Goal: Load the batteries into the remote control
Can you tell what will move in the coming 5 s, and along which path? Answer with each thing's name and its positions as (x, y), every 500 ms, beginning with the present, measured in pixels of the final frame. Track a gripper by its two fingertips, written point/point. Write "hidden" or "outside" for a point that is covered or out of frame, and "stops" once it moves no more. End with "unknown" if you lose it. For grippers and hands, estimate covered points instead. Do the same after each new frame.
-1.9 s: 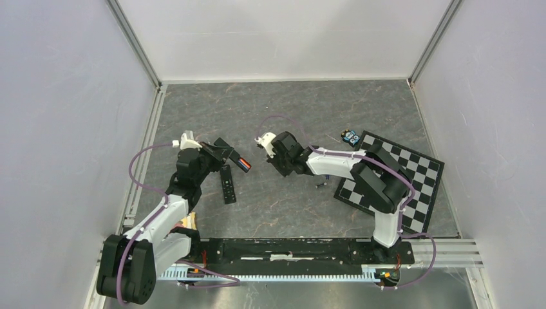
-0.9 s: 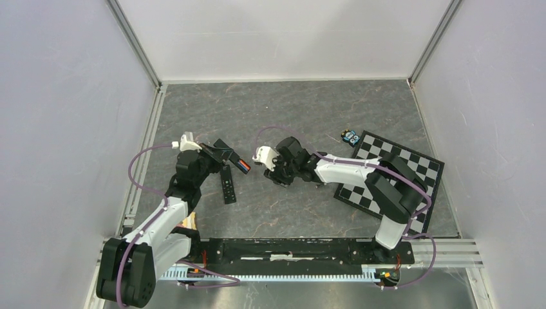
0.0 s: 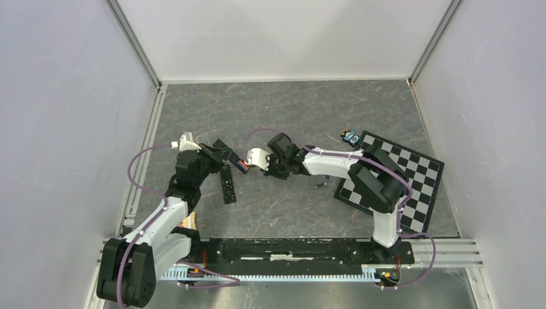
black remote with battery compartment: (232, 156) (233, 155) (239, 145) (239, 138) (240, 134) (239, 133) (239, 133) (241, 134) (241, 135) stops
small black battery cover: hidden hidden (265, 154) (259, 138) (253, 130) (250, 134) (252, 135) (254, 137) (256, 140) (257, 142) (258, 145)
robot's left gripper: (229, 150)/(229, 150) (230, 150)/(230, 149) (237, 138)/(237, 138) (236, 127)/(236, 127) (236, 126)/(236, 126) (236, 123)/(236, 123) (237, 125)/(237, 124) (238, 126)/(238, 126) (238, 126)/(238, 126) (240, 129)/(240, 129) (240, 130)/(240, 130)
robot's right gripper: (274, 173)/(274, 173) (272, 162)/(272, 162) (265, 150)/(265, 150) (266, 128)/(266, 128) (256, 125)/(256, 125) (253, 127)/(253, 127) (258, 128)/(258, 128) (263, 132)/(263, 132) (264, 135)/(264, 135) (267, 138)/(266, 139) (269, 140)/(268, 142)

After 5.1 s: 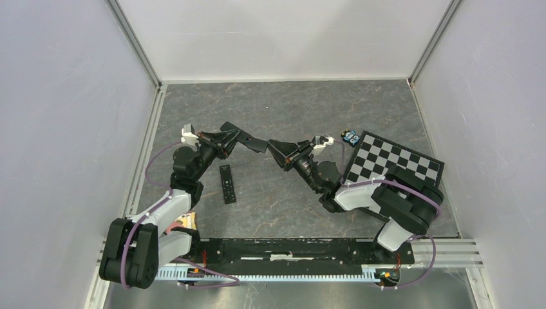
black remote with battery compartment: (244, 137) (244, 137) (244, 139) (243, 135) (242, 133) (241, 133) (240, 130) (238, 127) (237, 128) (239, 132) (240, 133)
small black battery cover: (258, 145) (259, 146) (259, 148) (259, 144) (255, 139) (256, 141) (254, 139) (252, 136) (251, 135) (253, 139) (253, 141)
robot's left gripper: (240, 130)/(240, 130) (240, 130)/(240, 130) (240, 131)/(240, 130) (240, 127)/(240, 127) (240, 125)/(240, 125) (239, 126)/(239, 125) (238, 122)/(238, 122) (235, 120)/(235, 120) (235, 120)/(235, 120) (236, 125)/(236, 125) (237, 125)/(237, 125)

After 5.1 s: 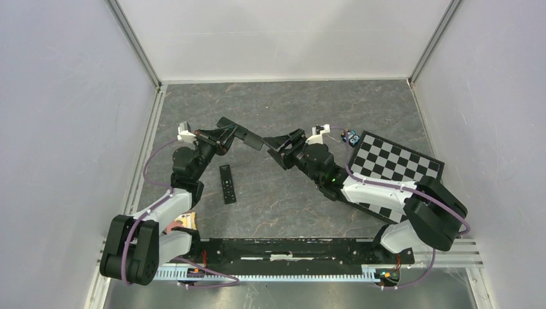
robot's left gripper: (237, 125)/(237, 125) (238, 131)/(238, 131) (238, 134)/(238, 134) (240, 132)/(240, 132) (240, 130)/(240, 130) (240, 130)/(240, 130) (240, 130)/(240, 130) (241, 136)/(241, 135) (241, 136)/(241, 136) (243, 136)/(242, 135) (242, 131)/(242, 131)
robot's right gripper: (264, 139)/(268, 149) (263, 139)/(268, 150) (256, 146)/(262, 155) (257, 147)/(259, 152) (259, 145)/(259, 147) (261, 143)/(261, 146) (260, 141)/(260, 145) (262, 138)/(263, 147) (261, 144)/(264, 154) (256, 150)/(258, 155) (258, 146)/(258, 149)

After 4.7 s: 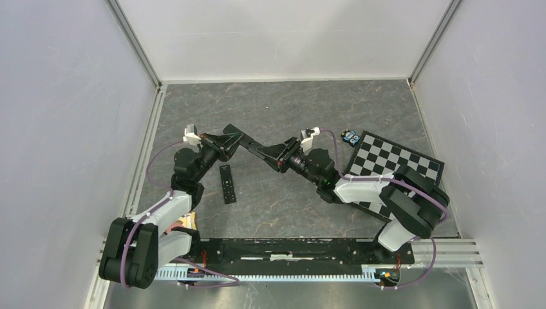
black remote with battery compartment: (245, 142) (243, 140) (243, 139) (246, 141) (246, 140) (243, 135) (244, 133) (250, 136) (256, 146) (262, 156) (263, 159)
small black battery cover: (257, 150) (256, 149) (256, 149) (258, 151) (258, 150) (255, 145) (256, 144) (260, 147) (263, 159) (267, 171) (267, 174)
robot's left gripper: (243, 133)/(243, 133) (240, 129)/(240, 129) (242, 131)/(242, 131) (243, 134)/(243, 134) (244, 131)/(244, 131) (244, 128)/(244, 128) (239, 120)/(239, 120) (247, 125)/(247, 124) (265, 145)/(265, 145) (267, 151)/(267, 151) (267, 152)/(267, 152)
robot's right gripper: (258, 149)/(259, 152) (256, 142)/(257, 145) (258, 138)/(258, 142) (263, 132)/(265, 145) (262, 147)/(265, 154) (256, 146)/(257, 146) (251, 137)/(251, 138) (248, 138)/(248, 139) (272, 159)/(275, 158) (269, 170)/(272, 157) (263, 170)/(263, 164)

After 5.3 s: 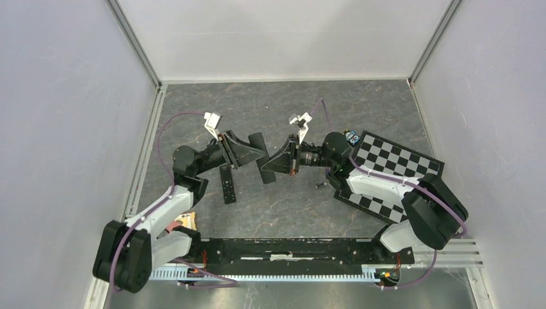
black remote with battery compartment: (262, 158) (284, 117) hidden hidden hidden hidden hidden (317, 134) stops
small black battery cover: (266, 173) hidden hidden hidden hidden hidden hidden (321, 143) stops
slim black remote with buttons and label: (228, 184) (228, 184) (228, 184) (228, 184) (228, 184) (231, 184) (240, 184) (248, 185) (255, 187) (260, 188) (261, 182)
robot's left gripper: (265, 149)/(265, 152) (229, 148)/(244, 140) (205, 169)/(223, 156) (207, 174)/(225, 162) (206, 180)/(225, 169) (217, 177)/(233, 169) (223, 178)/(232, 175) (241, 177)/(249, 175) (254, 179)/(261, 175) stops
robot's right gripper: (262, 165)/(262, 165) (286, 124)/(286, 124) (320, 130)/(320, 130) (319, 134)/(323, 132) (307, 142)/(318, 137) (306, 159)/(315, 156) (302, 168)/(310, 166) (282, 186)/(293, 182) (268, 196)/(275, 194) (258, 194)/(265, 193) (259, 194)/(260, 194)

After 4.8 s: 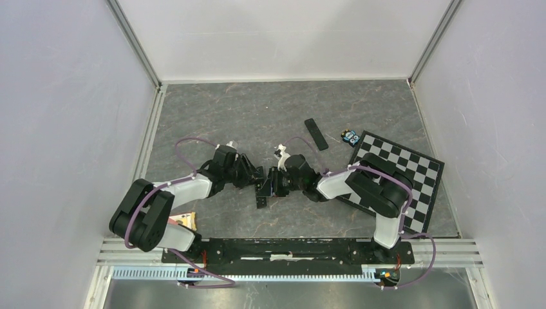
slim black remote with buttons and label: (260, 188) (264, 170) (276, 152) (278, 146) (266, 145) (261, 141) (260, 130) stops
robot's left gripper: (257, 180)/(263, 176) (251, 166)/(266, 157) (243, 148)/(257, 139) (252, 146)/(262, 135) (259, 145)/(261, 140) (258, 142)/(259, 141) (255, 128)/(255, 127) stops
robot's right gripper: (258, 195)/(261, 194) (263, 183)/(263, 183) (280, 156)/(280, 155) (283, 143)/(283, 143) (270, 142)/(270, 142) (267, 147)/(275, 128) (274, 141)/(291, 129) (276, 135)/(280, 134) (267, 122)/(268, 123) (261, 123)/(261, 122) (259, 124)/(259, 124)

